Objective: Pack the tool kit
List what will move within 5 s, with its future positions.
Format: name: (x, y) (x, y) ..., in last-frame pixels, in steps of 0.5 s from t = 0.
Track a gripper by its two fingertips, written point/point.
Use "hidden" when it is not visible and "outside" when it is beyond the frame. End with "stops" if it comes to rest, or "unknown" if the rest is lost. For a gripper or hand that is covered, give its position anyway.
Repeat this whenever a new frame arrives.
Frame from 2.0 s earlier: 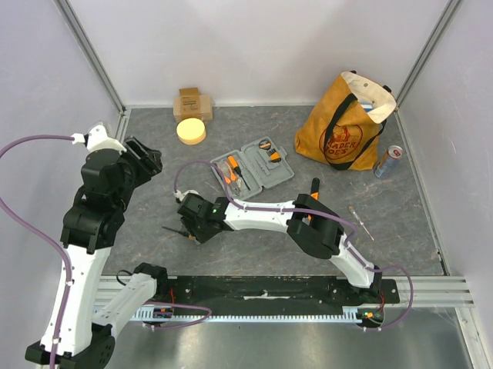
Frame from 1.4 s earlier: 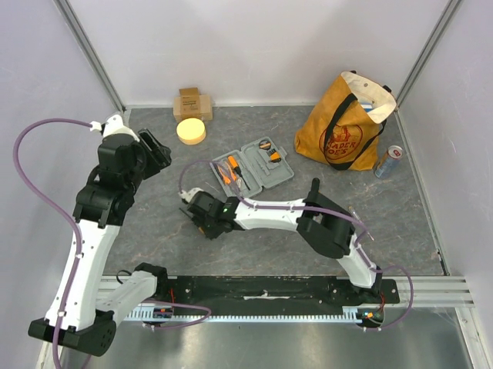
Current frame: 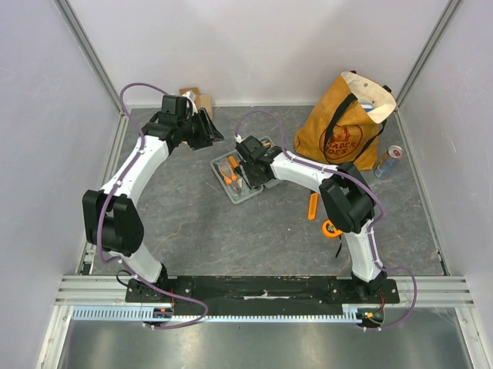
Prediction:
robot's left gripper: (213, 143)/(223, 138) (225, 144)/(233, 140) (239, 149)/(242, 148) (239, 153)/(240, 153) (241, 153)/(241, 153) (240, 153)/(241, 153) (239, 155)/(239, 155) (240, 155)/(240, 155) (241, 155)/(241, 155) (240, 149)/(245, 148) (220, 146)/(226, 144)
robot's right gripper: (256, 183)/(256, 183) (256, 184)/(264, 180) (256, 173)/(260, 172) (256, 177)/(259, 176) (255, 177)/(258, 176) (255, 176)/(257, 176) (255, 176)/(257, 176) (255, 176)/(256, 175) (254, 175)/(254, 175) (253, 170)/(259, 169) (259, 167)/(262, 166)

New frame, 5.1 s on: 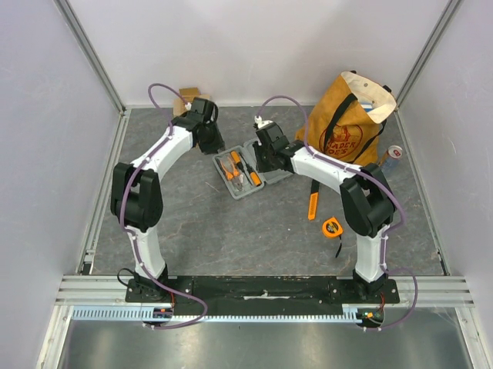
grey tool case: (253, 165) (253, 168) (253, 172) (253, 177) stops
orange-handled screwdriver: (250, 171) (249, 172) (248, 176) (246, 181) stops
orange and black utility knife: (313, 199) (313, 199) (313, 199) (313, 199) (313, 199) (313, 199) (314, 198) (309, 175) (281, 139) (252, 124) (242, 119)
robot's left gripper: (218, 152)/(224, 149) (206, 169)/(211, 167) (218, 161)/(222, 159) (238, 160)/(241, 160) (240, 165)/(242, 164) (234, 154)/(241, 153) (232, 151)/(243, 149) (215, 141)/(235, 138) (224, 133)/(240, 136) (242, 137)/(246, 149) (247, 140)/(249, 145)
robot's right gripper: (259, 168)/(262, 167) (269, 175)/(270, 175) (261, 189)/(262, 188) (263, 179)/(264, 179) (299, 172)/(310, 173) (310, 189)/(322, 191) (312, 193)/(314, 193) (313, 166)/(317, 167) (277, 132)/(280, 132) (247, 116)/(248, 116) (239, 115)/(239, 115)

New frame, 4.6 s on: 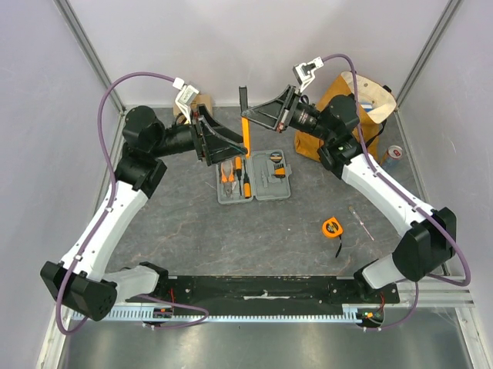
orange and black utility knife: (245, 121) (241, 119) (236, 120) (244, 147) (257, 167) (258, 173) stops
robot's left gripper: (244, 138)/(247, 149) (248, 141)/(249, 143) (238, 135)/(239, 135) (250, 168)/(251, 168) (259, 180)/(260, 179) (260, 187)/(262, 186) (260, 189)/(262, 188) (254, 187)/(265, 184) (248, 161)/(254, 159) (246, 159)/(251, 156) (248, 162)/(252, 160)
robot's right gripper: (243, 114)/(243, 115) (239, 115)/(239, 115) (248, 113)/(259, 116) (277, 129)/(295, 136) (289, 141)/(307, 148) (296, 143)/(314, 150) (297, 143)/(315, 151) (297, 143)/(315, 151) (280, 163)/(293, 165) (259, 177)/(262, 177) (260, 179)/(260, 179)

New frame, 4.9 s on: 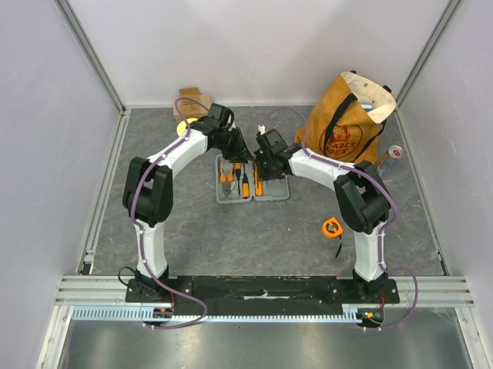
clear voltage tester screwdriver: hidden hidden hidden hidden hidden hidden (360, 222) (360, 222) (359, 222) (356, 221) (339, 206)
robot's left gripper: (248, 161)/(253, 159) (250, 167)/(253, 165) (250, 170)/(253, 169) (249, 169)/(250, 168) (242, 149)/(243, 149) (231, 159)/(232, 159) (223, 151)/(226, 150) (202, 152)/(214, 147) (202, 154)/(214, 150) stops
robot's right gripper: (259, 179)/(260, 179) (260, 178)/(260, 178) (260, 178)/(260, 178) (260, 176)/(263, 176) (258, 176)/(262, 176) (257, 178)/(259, 177) (255, 161)/(266, 159) (328, 172)/(348, 177) (347, 206)/(366, 214) (350, 216)/(357, 219) (353, 203)/(353, 203)

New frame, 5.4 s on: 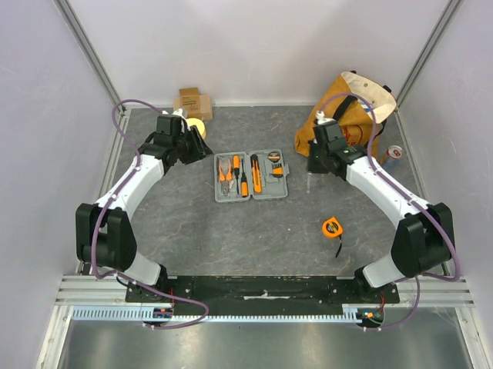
clear voltage tester screwdriver: (309, 172) (269, 172) (264, 173) (263, 171) (264, 171) (264, 171) (265, 171) (262, 170) (260, 169) (258, 166) (257, 166)
robot's left gripper: (203, 156)/(211, 152) (205, 157)/(212, 154) (206, 159)/(213, 156) (206, 162)/(213, 159) (206, 163)/(213, 160) (207, 164)/(213, 161) (208, 166)/(214, 163) stops
robot's right gripper: (310, 168)/(310, 168) (262, 168)/(262, 168) (264, 167)/(264, 167) (264, 169)/(268, 168) (265, 169)/(266, 168) (264, 171)/(264, 171) (264, 172)/(264, 172) (263, 172)/(263, 172) (259, 168)/(259, 168) (255, 160)/(257, 160) (256, 163)/(256, 163)

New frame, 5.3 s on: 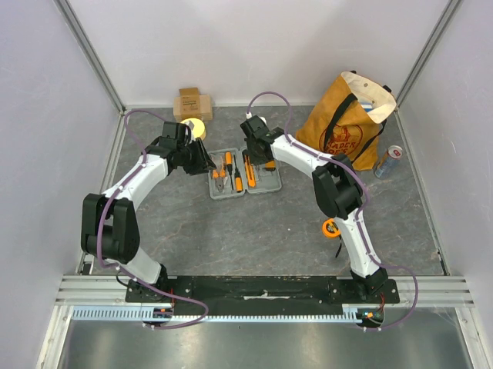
robot's left gripper: (209, 170)/(215, 167) (209, 171)/(215, 168) (209, 186)/(215, 183) (211, 193)/(216, 190) (211, 193)/(216, 190) (211, 193)/(216, 190) (211, 193)/(216, 190) (211, 192)/(216, 190) (212, 193)/(216, 190) (211, 192)/(216, 189) (209, 184)/(216, 180)
robot's right gripper: (256, 164)/(256, 164) (259, 170)/(259, 170) (259, 172)/(259, 172) (260, 168)/(260, 168) (262, 170)/(262, 170) (263, 176)/(263, 176) (261, 171)/(261, 171) (260, 175)/(260, 175) (260, 176)/(260, 176) (260, 175)/(260, 175) (259, 158)/(276, 158)

